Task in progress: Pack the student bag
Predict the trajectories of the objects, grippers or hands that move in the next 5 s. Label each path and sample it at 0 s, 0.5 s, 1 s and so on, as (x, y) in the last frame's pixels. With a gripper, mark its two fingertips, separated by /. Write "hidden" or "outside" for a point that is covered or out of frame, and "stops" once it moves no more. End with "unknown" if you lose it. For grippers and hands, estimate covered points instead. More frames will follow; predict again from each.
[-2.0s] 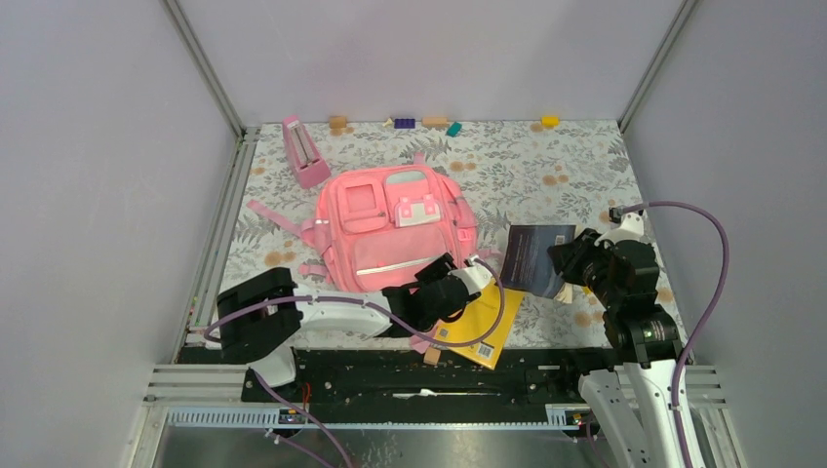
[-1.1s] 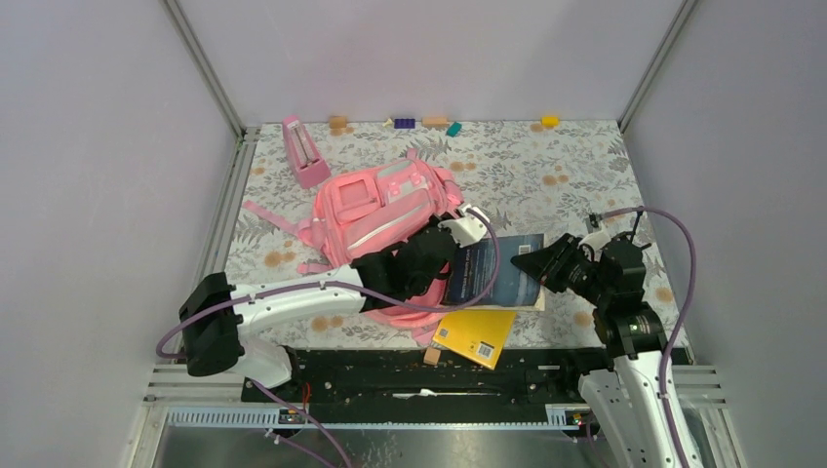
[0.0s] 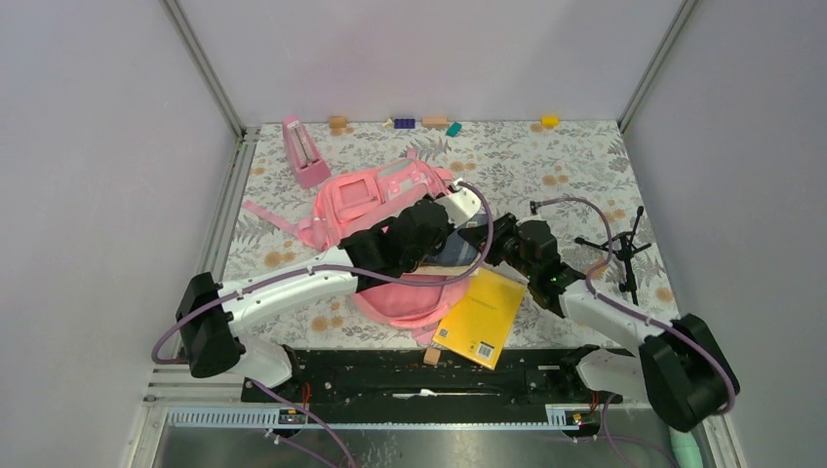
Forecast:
pink backpack: (393, 239) (394, 238) (394, 238) (394, 238) (394, 238) (393, 231) (391, 225) stops
dark blue book: (450, 248) (428, 239) (418, 237) (420, 235) (422, 234) hidden hidden hidden hidden hidden hidden
robot's left gripper: (436, 210)/(437, 211) (435, 202)/(436, 203) (435, 200)/(436, 201) (431, 197)/(432, 197) (429, 193)/(431, 194) (437, 185)/(439, 186) (428, 192)/(462, 216) (431, 286)/(461, 303) (438, 308)/(467, 320) (437, 328)/(455, 334) (441, 329)/(455, 334)
robot's right gripper: (460, 231)/(462, 234) (435, 212)/(438, 215) (418, 208)/(421, 211) (421, 216)/(437, 221) (433, 220)/(455, 221) (470, 265)/(498, 264) (490, 328)/(514, 336) (487, 345)/(510, 357) (476, 341)/(497, 355) (477, 330)/(492, 342) (480, 327)/(489, 334)

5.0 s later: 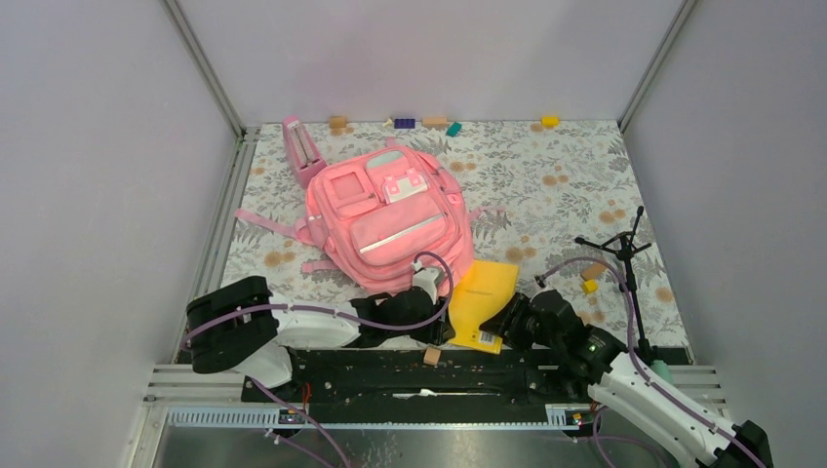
yellow book: (482, 306) (479, 296) (504, 265) (519, 232) (518, 214) (509, 216) stops
robot's left gripper: (441, 329)/(455, 334) (444, 322)/(465, 333) (417, 258)/(449, 282) (393, 236)/(424, 262) (396, 235)/(424, 262) (407, 244)/(432, 275) (407, 248)/(429, 276) (409, 250)/(423, 266) (410, 251)/(423, 266) (409, 251)/(427, 274) (412, 253)/(425, 274)
robot's right gripper: (480, 327)/(489, 334) (479, 317)/(482, 318) (507, 291)/(510, 291) (517, 260)/(521, 260) (512, 236)/(516, 237) stops

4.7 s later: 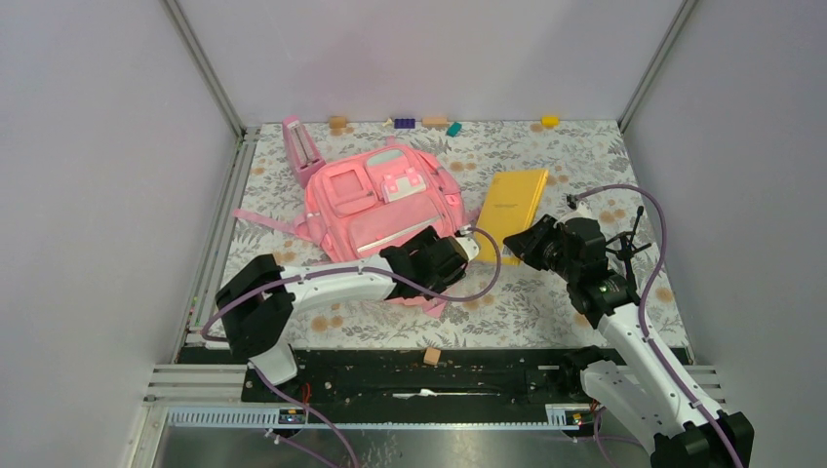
pink backpack: (385, 219) (385, 219) (388, 230) (390, 237) stops
yellow book: (509, 217) (509, 217) (490, 231) (462, 255) (439, 254) (415, 253) (408, 247) (405, 239) (403, 233) stops
robot's left gripper: (410, 250)/(429, 277) (411, 253)/(415, 258) (399, 209)/(401, 211) (395, 214)/(397, 215) (397, 214)/(399, 216) (397, 215)/(398, 217) (395, 212)/(397, 214) (396, 213)/(397, 214) (396, 214)/(397, 215) (394, 219)/(396, 220) (418, 229)/(420, 231)
robot's right gripper: (507, 239)/(509, 241) (507, 239)/(510, 240) (506, 254)/(509, 255) (474, 274)/(476, 275) (454, 300)/(456, 302) (425, 269)/(427, 270) (413, 241)/(416, 243) (409, 234)/(420, 239) (429, 240)/(448, 245) (471, 235)/(496, 238) (460, 289)/(481, 290)

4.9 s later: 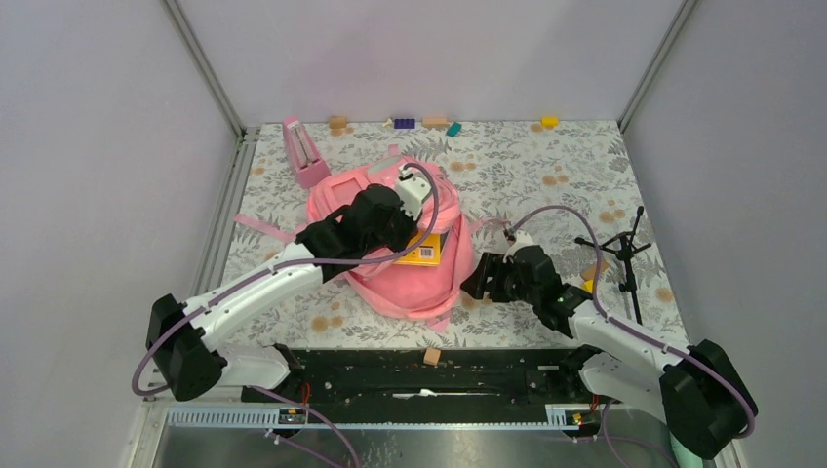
pink backpack: (394, 237) (394, 233) (397, 229) (408, 222) (410, 218) (414, 216) (415, 211) stops
robot's left gripper: (416, 229)/(418, 230) (428, 230)/(430, 231) (407, 223)/(439, 241) (371, 276)/(402, 286) (361, 287)/(390, 290) (368, 277)/(386, 279) (369, 276)/(391, 281) (371, 281)/(390, 285) (378, 268)/(392, 271) (386, 262)/(393, 263) (391, 264)/(392, 264)
robot's right gripper: (462, 284)/(482, 285) (451, 288)/(466, 294) (459, 279)/(459, 279) (490, 253)/(490, 253) (488, 245)/(488, 245) (491, 236)/(491, 236) (491, 214)/(491, 214) stops

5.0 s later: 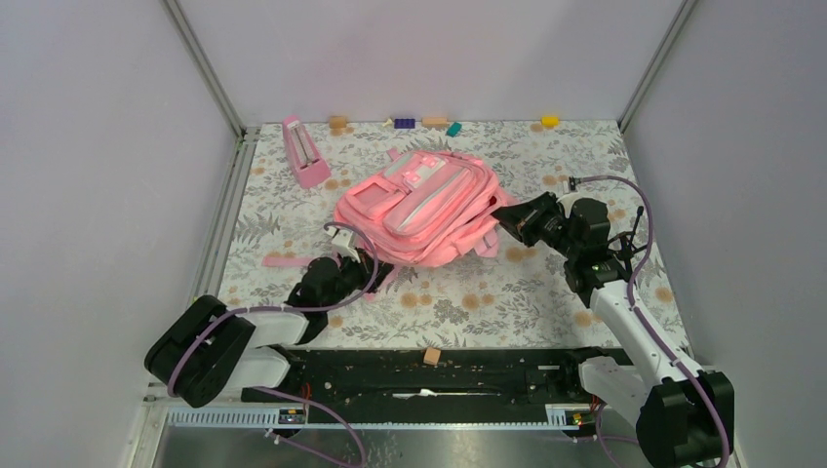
pink backpack: (419, 208) (419, 210) (419, 212) (417, 214) (411, 215) (406, 215) (402, 215) (399, 216) (404, 223) stops
robot's left gripper: (392, 264)/(393, 264) (395, 270)/(396, 271) (404, 276)/(405, 276) (406, 275)/(407, 275) (410, 270)/(411, 271) (417, 271)/(418, 272) (418, 275)/(419, 276) (414, 279)/(415, 280) (416, 289)/(424, 291) (388, 285)/(415, 288) (370, 292)/(395, 282)
robot's right gripper: (492, 210)/(492, 210) (496, 214)/(496, 214) (491, 216)/(491, 216) (482, 219)/(482, 219) (470, 223)/(470, 223) (461, 230)/(461, 230) (451, 236)/(451, 236) (445, 243)/(445, 243) (464, 260)/(488, 260) (469, 286)/(490, 281) (438, 304)/(458, 295)

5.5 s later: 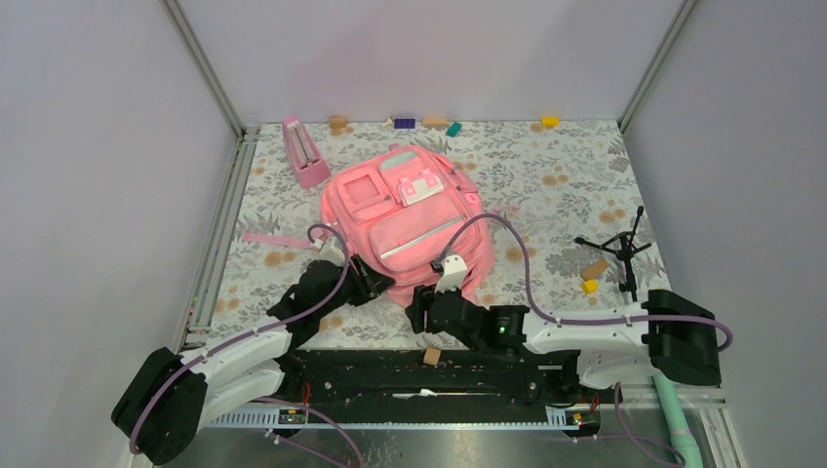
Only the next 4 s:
robot's left gripper: (385, 284)/(393, 280) (388, 281)/(390, 280) (388, 281)/(390, 280) (388, 280)/(390, 280) (387, 281)/(389, 280) (385, 279)/(387, 279) (382, 278)/(384, 278) (377, 278)/(379, 278) (369, 277)/(371, 276)
robot's right gripper: (406, 309)/(427, 303) (410, 309)/(426, 307) (406, 301)/(422, 299) (413, 297)/(424, 297) (422, 295)/(422, 295) (423, 298)/(423, 298) (431, 300)/(431, 300) (440, 294)/(440, 294) (445, 290)/(445, 290)

